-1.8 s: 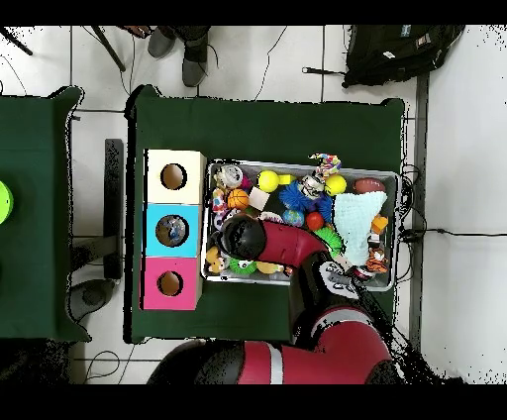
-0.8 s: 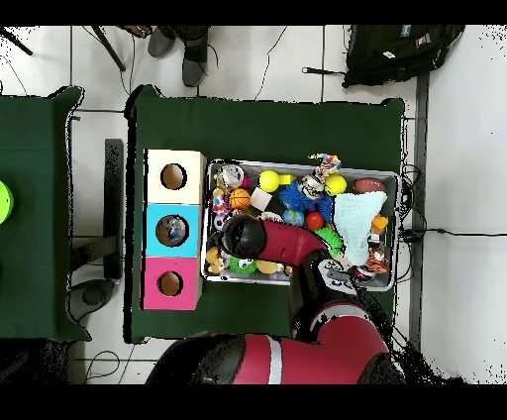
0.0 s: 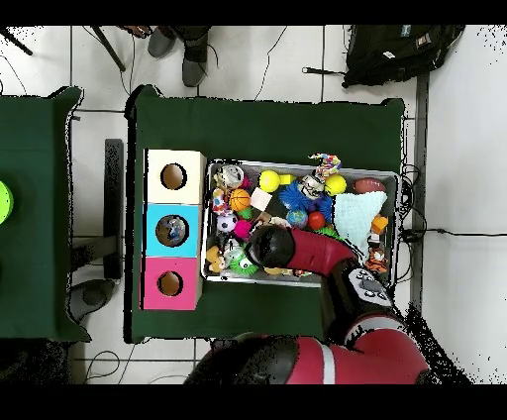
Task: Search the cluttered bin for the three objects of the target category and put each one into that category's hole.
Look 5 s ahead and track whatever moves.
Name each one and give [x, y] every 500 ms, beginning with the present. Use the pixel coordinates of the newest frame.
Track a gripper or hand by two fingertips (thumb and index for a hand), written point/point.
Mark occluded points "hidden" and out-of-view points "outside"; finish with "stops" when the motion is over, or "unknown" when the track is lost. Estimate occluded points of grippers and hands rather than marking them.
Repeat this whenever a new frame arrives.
pink and blue spiky caterpillar: [250, 234] [263, 235] [270, 235] [276, 235] [281, 235] [282, 238] stops
cream cloth: [277, 235] [287, 240] [293, 242] [299, 243] [305, 244] [307, 245] [306, 245] stops
gripper: [268, 234]/[268, 234] [287, 238]/[287, 238] [294, 240]/[294, 240] [302, 242]/[302, 242] [314, 245]/[314, 245] [322, 249]/[322, 249] [336, 252]/[336, 252] [328, 239]/[328, 239] [308, 216]/[308, 216] [289, 199]/[289, 199] [268, 198]/[268, 198]

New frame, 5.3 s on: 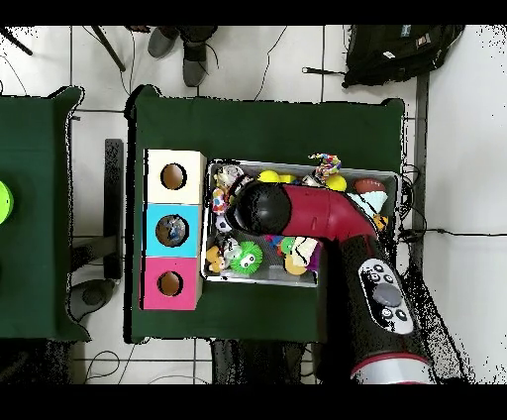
gripper: [256, 192]/[256, 192] [239, 179]/[239, 179] [238, 160]/[238, 160] [249, 148]/[249, 148] [254, 142]/[254, 142] [245, 146]/[245, 146] [237, 156]/[237, 156] [241, 170]/[241, 170] [251, 178]/[251, 178] [250, 185]/[250, 185] [249, 196]/[249, 196]

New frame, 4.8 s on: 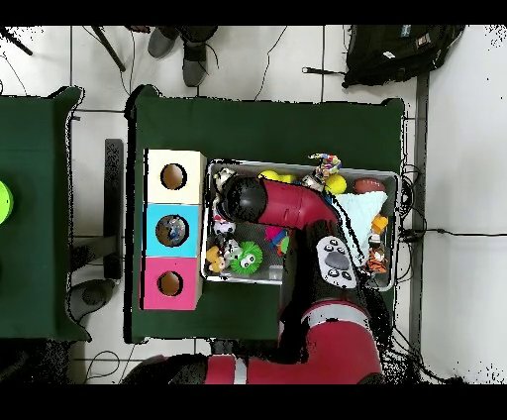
small orange basketball: hidden hidden hidden hidden hidden hidden hidden [235, 228] [237, 232] [241, 237] [248, 239]
small soccer ball: [224, 226] [223, 227] [223, 227] [223, 227] [223, 228] hidden hidden hidden [221, 236] stops
human hand: [136, 30]/[148, 29] [136, 30]/[148, 29] [136, 30]/[148, 29] [137, 30]/[149, 30] [137, 31]/[150, 32] [119, 33]/[115, 38] [94, 33]/[73, 42] [74, 33]/[48, 40] [70, 33]/[43, 40] [70, 34]/[43, 40] [84, 35]/[68, 40]
gripper: [250, 190]/[250, 190] [250, 197]/[250, 197] [251, 192]/[251, 192] [250, 191]/[250, 191] [248, 196]/[248, 196] [247, 203]/[247, 203] [249, 215]/[249, 215] [252, 224]/[252, 224] [256, 235]/[256, 235] [259, 250]/[259, 250] [261, 265]/[261, 265]

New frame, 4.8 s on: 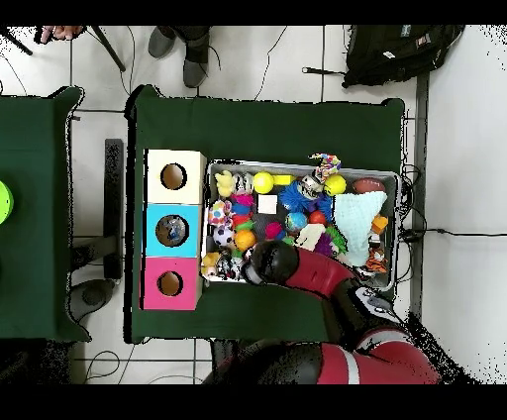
small orange basketball: [246, 239] [253, 239] [257, 238] stops
cream cloth: [307, 241] [307, 241] [307, 241] [307, 241] [307, 241] [309, 237] [313, 230] [312, 227] [308, 222] stops
purple spiky ball: [322, 246] [322, 246] [322, 246] [322, 246] [322, 246] hidden hidden hidden hidden hidden [331, 215]
human hand: [70, 36]/[44, 41] [105, 34]/[104, 39] [127, 32]/[141, 38] [130, 30]/[139, 38] [130, 30]/[139, 36] [130, 30]/[139, 36] [130, 30]/[138, 34] [130, 30]/[138, 34] [128, 30]/[137, 36] [122, 31]/[125, 37] [97, 33]/[77, 39]
gripper: [259, 264]/[259, 264] [264, 268]/[264, 268] [274, 275]/[274, 275] [291, 279]/[291, 279] [304, 277]/[304, 277] [319, 264]/[319, 264] [329, 250]/[329, 250] [335, 241]/[335, 241] [343, 221]/[343, 221] [339, 205]/[339, 205] [322, 188]/[322, 188]

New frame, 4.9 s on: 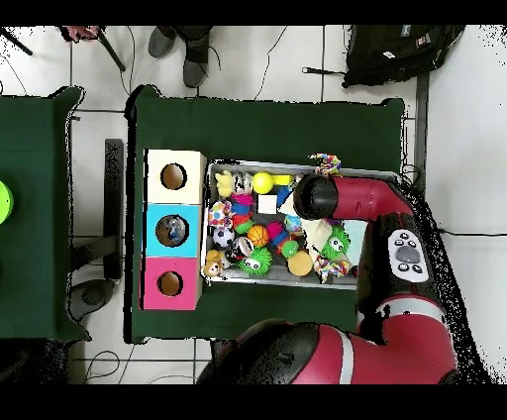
polka-dot fabric toy: [326, 165] [317, 150] [311, 138] stops
yellow ball: [263, 183] [261, 184] [259, 184] [257, 185] [253, 191] [240, 209] [236, 217] [241, 224] [244, 227] stops
pale wooden cube: [267, 204] [267, 204] [267, 204] [266, 205] [263, 209] [260, 213] stops
cream cloth: [308, 220] [306, 221] [305, 221] [305, 222] [303, 223] [297, 223] [293, 222] stops
purple spiky ball: [331, 216] [330, 214] [329, 212] [326, 210] [321, 207] [316, 204] hidden hidden hidden hidden [314, 196]
human hand: [96, 33]/[76, 40] [101, 31]/[81, 35] [116, 32]/[107, 45] [124, 32]/[127, 46] [128, 31]/[135, 40] [128, 31]/[135, 39] [128, 31]/[135, 39] [119, 31]/[121, 40] [111, 32]/[105, 50] [114, 33]/[106, 55] [118, 34]/[111, 52]
gripper: [325, 189]/[325, 189] [315, 187]/[315, 187] [312, 187]/[312, 187] [308, 186]/[308, 186] [295, 188]/[295, 188] [277, 186]/[277, 186] [261, 185]/[261, 185] [257, 191]/[257, 191] [270, 187]/[270, 187] [306, 185]/[306, 185] [333, 187]/[333, 187]

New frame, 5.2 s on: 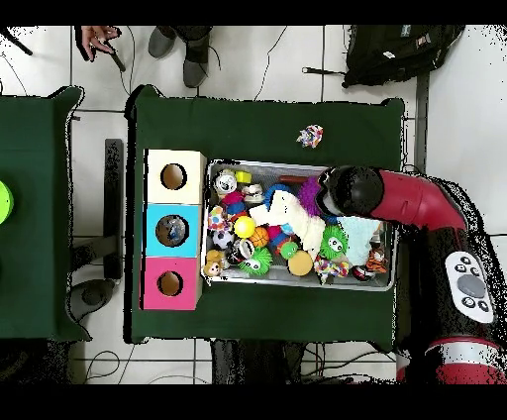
light blue cloth: [360, 222] [360, 222] [360, 222] [360, 222] [359, 222] [358, 224] [356, 223] [353, 221] [350, 219] stops
human hand: [118, 34]/[112, 51] [118, 34]/[114, 50] [119, 33]/[116, 49] [120, 33]/[120, 47] [130, 31]/[140, 39] [135, 30]/[146, 35] stops
gripper: [347, 188]/[347, 188] [364, 195]/[364, 195] [386, 210]/[389, 213] [388, 216]/[400, 228] [379, 225]/[391, 236] [370, 230]/[381, 241] [359, 223]/[370, 233] [347, 212]/[358, 222] [345, 210]/[356, 220] [345, 210]/[355, 220] [343, 214]/[350, 221]

